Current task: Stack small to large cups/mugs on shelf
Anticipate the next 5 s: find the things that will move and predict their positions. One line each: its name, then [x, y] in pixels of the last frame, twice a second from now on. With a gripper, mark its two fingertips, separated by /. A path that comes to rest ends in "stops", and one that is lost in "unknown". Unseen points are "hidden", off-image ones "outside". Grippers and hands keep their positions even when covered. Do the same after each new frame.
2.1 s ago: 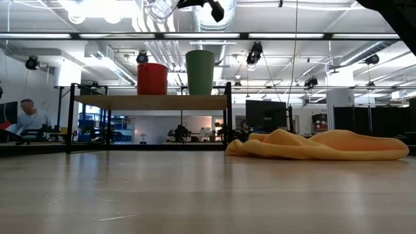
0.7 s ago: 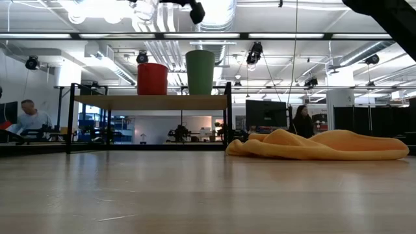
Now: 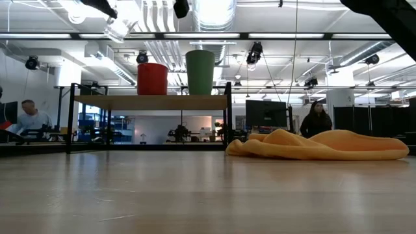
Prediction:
clear glass mug: [121, 23] [111, 34] [101, 45] [102, 42] [103, 56] [105, 63] [106, 67] [108, 75] [109, 78] [107, 74] [105, 70]
robot's left gripper: [115, 14]/[115, 14] [108, 16]/[108, 16] [97, 28]/[97, 28] [99, 26]/[99, 26] [101, 44]/[101, 44] [102, 52]/[102, 52] [102, 53]/[102, 53] [110, 61]/[110, 61] [108, 69]/[109, 69] [110, 77]/[114, 75] [112, 47]/[115, 44]

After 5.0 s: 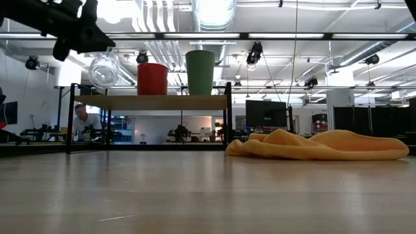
clear glass mug: [105, 70] [102, 77] [109, 80] [114, 81] stops
robot's left gripper: [112, 47]/[115, 44] [116, 62]/[117, 62] [129, 64]/[129, 64] [130, 65]/[130, 65] [130, 71]/[132, 70] [129, 67]/[131, 66] [129, 66]/[131, 65] [128, 71]/[130, 70] [131, 64]/[132, 61] outside outside

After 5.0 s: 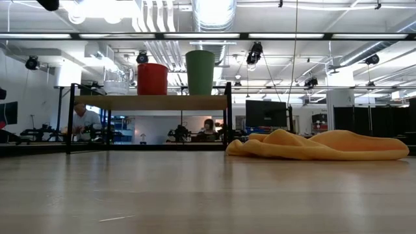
robot's left gripper: outside outside outside outside outside outside outside outside [93, 5]/[92, 2] [100, 18]/[99, 14] [101, 21]/[100, 17]
robot's right gripper: outside outside outside outside outside outside outside [274, 8]/[274, 9] [289, 21]/[289, 22] [307, 30]/[307, 31] [308, 51]/[307, 53]

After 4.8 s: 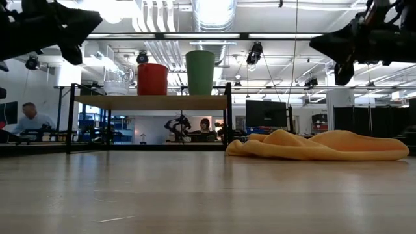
robot's left gripper: [101, 19]/[99, 16] [104, 26]/[102, 23] [109, 48]/[108, 45] [110, 55]/[109, 52] stops
robot's right gripper: [308, 42]/[308, 44] [307, 69]/[307, 70] [312, 95]/[312, 96] [317, 99]/[317, 100] [321, 108]/[321, 110] [326, 76]/[325, 78] [343, 48]/[342, 50] [353, 28]/[352, 29] outside outside [331, 29]/[330, 31]

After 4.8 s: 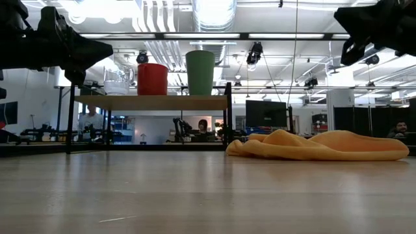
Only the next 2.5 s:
robot's right gripper: [335, 13]/[333, 15] [330, 45]/[328, 47] [329, 56]/[328, 57] stops

